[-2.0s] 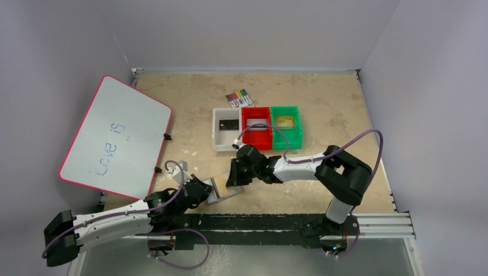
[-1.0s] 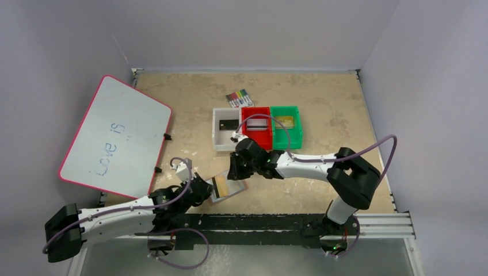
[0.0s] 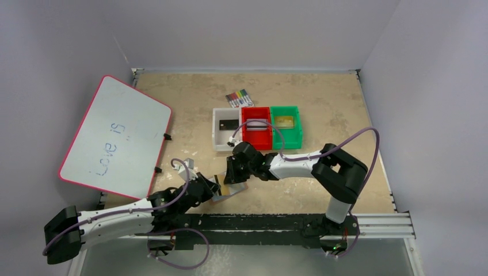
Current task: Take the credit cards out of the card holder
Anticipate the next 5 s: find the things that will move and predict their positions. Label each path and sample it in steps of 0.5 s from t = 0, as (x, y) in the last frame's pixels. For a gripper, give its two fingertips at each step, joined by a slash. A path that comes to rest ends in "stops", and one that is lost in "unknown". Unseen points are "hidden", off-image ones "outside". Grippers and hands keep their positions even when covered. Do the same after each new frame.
gold card with black stripe: (223, 185) (213, 182) (216, 172) (226, 165) (234, 166) (235, 166) (236, 165) (238, 163) (240, 155) hidden hidden
robot's left gripper: (218, 185)/(219, 185) (210, 181)/(211, 181) (213, 172)/(213, 172) (223, 165)/(223, 165) (231, 166)/(231, 166) (231, 166)/(232, 166) (232, 166)/(232, 166) (234, 166)/(234, 166) (232, 167)/(235, 167) (206, 170)/(217, 166) (205, 176)/(219, 172)
robot's right gripper: (225, 182)/(227, 182) (227, 182)/(228, 181) (232, 160)/(243, 159) (247, 158)/(258, 157) (239, 163)/(243, 160) (238, 164)/(238, 163) (238, 165)/(238, 164) (238, 166)/(238, 165) (240, 166)/(240, 166) (264, 131)/(264, 131) (286, 126)/(286, 126)

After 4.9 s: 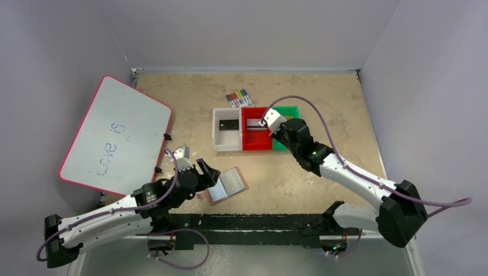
robot's right gripper: (283, 126)/(283, 126) (288, 120)/(288, 120) (286, 120)/(286, 120) (286, 120)/(286, 120) (285, 115)/(285, 115) (284, 115)/(284, 115) (284, 116)/(284, 116) (284, 119)/(285, 116) (283, 123)/(284, 117) (282, 126)/(284, 115) (281, 109)/(288, 98)

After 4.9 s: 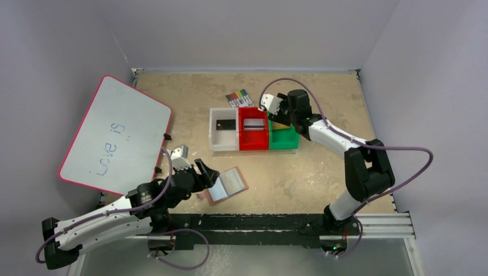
brown card holder with clear sleeves: (226, 186) (226, 186) (226, 186) (226, 186) (226, 186) (226, 186) (226, 186) (230, 185) (243, 184) (249, 185) (250, 185)
robot's left gripper: (205, 175)/(218, 172) (204, 175)/(216, 171) (198, 174)/(210, 169) (198, 174)/(210, 169) (197, 175)/(210, 170) (189, 180)/(202, 173) (193, 185)/(207, 178) (206, 184)/(215, 181) (225, 176)/(232, 176) (227, 177)/(236, 177) (227, 180)/(234, 180)
robot's right gripper: (281, 114)/(286, 102) (287, 105)/(287, 105) (280, 133)/(280, 133) (279, 131)/(279, 131) (278, 128)/(278, 128) (279, 121)/(281, 121) (264, 148)/(270, 148) (264, 164)/(270, 164) (262, 170)/(269, 170) (258, 178)/(264, 179) (256, 180)/(260, 180)

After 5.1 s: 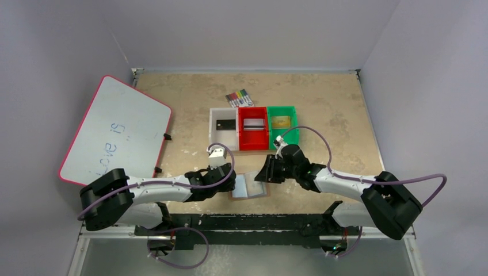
robot's right gripper: (255, 178)/(259, 179) (255, 179)/(262, 180) (253, 179)/(260, 180) (248, 180)/(254, 180) (251, 174)/(258, 175) (255, 179)/(261, 179) (254, 181)/(258, 181) (253, 178)/(259, 178) (252, 179)/(260, 179) (252, 180)/(260, 180) (245, 180)/(251, 180)

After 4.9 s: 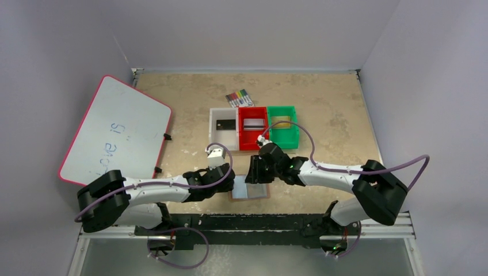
robot's left gripper: (228, 181)/(233, 181) (228, 181)/(233, 180) (228, 181)/(233, 180) (228, 181)/(233, 181) (228, 182)/(233, 182) (227, 182)/(231, 181) (212, 175)/(217, 173) (205, 174)/(212, 171) (226, 173)/(234, 171) (239, 180)/(245, 178) (237, 184)/(243, 182)
robot's right gripper: (246, 180)/(252, 180) (250, 180)/(257, 180) (253, 182)/(260, 181) (250, 182)/(256, 181) (246, 182)/(252, 182) (232, 181)/(237, 181) (224, 187)/(232, 186) (215, 183)/(224, 180) (247, 178)/(255, 178) (251, 179)/(255, 180) (250, 184)/(254, 184)

